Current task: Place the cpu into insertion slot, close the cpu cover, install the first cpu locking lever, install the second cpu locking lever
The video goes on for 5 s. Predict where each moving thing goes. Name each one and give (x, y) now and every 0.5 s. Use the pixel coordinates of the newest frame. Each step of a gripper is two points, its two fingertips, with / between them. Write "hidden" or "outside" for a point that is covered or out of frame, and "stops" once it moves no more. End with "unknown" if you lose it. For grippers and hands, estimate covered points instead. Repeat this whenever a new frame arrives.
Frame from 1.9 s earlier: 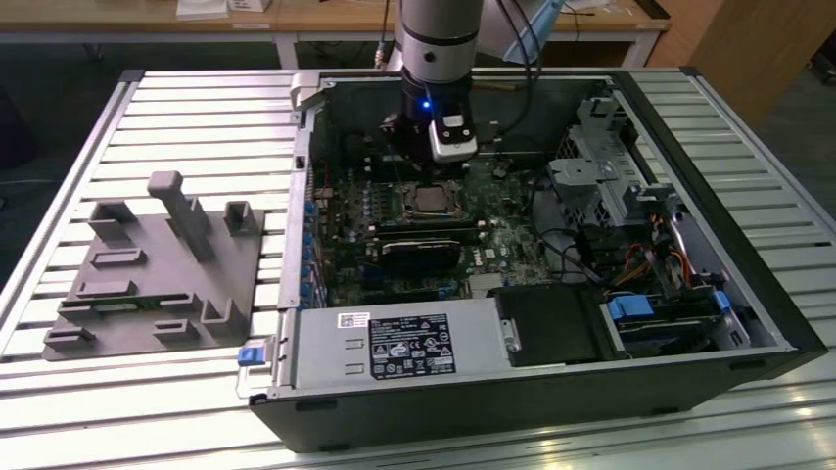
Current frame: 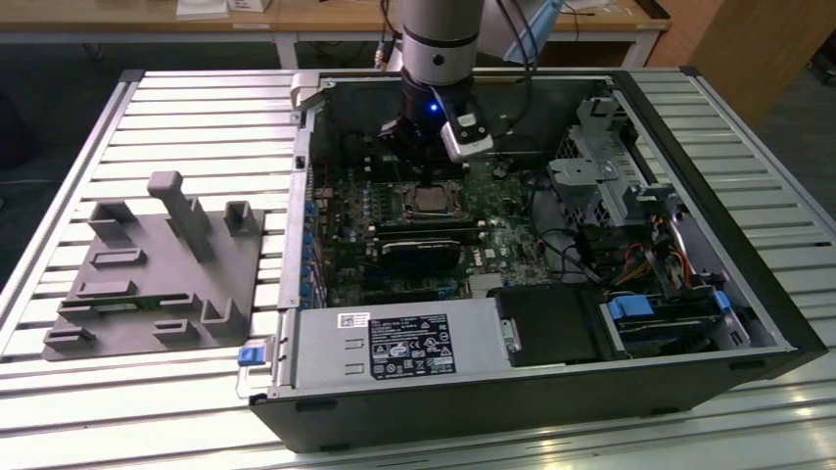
gripper: (428, 190)/(428, 190) (428, 195)/(428, 195) (426, 198)/(426, 198) (420, 201)/(420, 201) (417, 204)/(417, 204) (417, 206)/(416, 206) (416, 207)/(416, 206) (416, 207)/(416, 207) (416, 207)/(416, 207) (416, 204)/(416, 204) (417, 200)/(416, 200)

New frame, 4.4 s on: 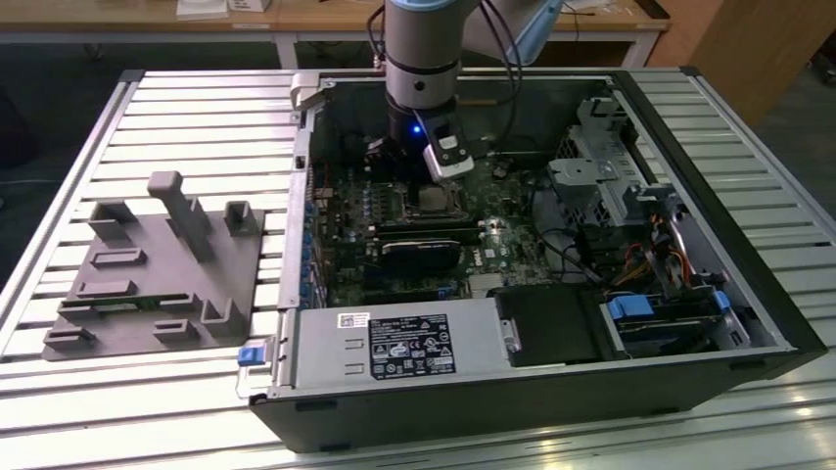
gripper: (416, 205)/(416, 205) (417, 201)/(416, 201) (417, 199)/(416, 199) (422, 199)/(422, 199) (431, 198)/(430, 198) (432, 197)/(431, 197) (432, 190)/(432, 190) stops

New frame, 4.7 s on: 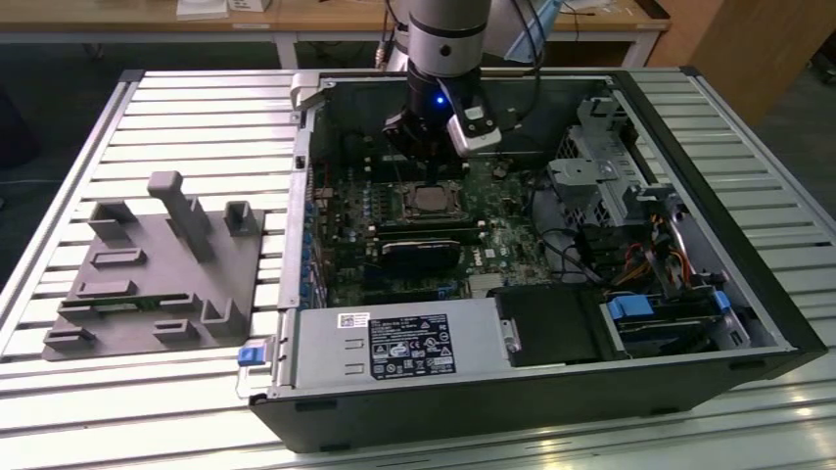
gripper: (433, 187)/(432, 187) (431, 187)/(430, 187) (426, 187)/(425, 187) (421, 188)/(420, 188) (413, 188)/(413, 188) (408, 188)/(408, 188) (404, 189)/(403, 189) (399, 189)/(399, 189) (395, 189)/(395, 189) (392, 183)/(392, 183) (389, 179)/(388, 179)

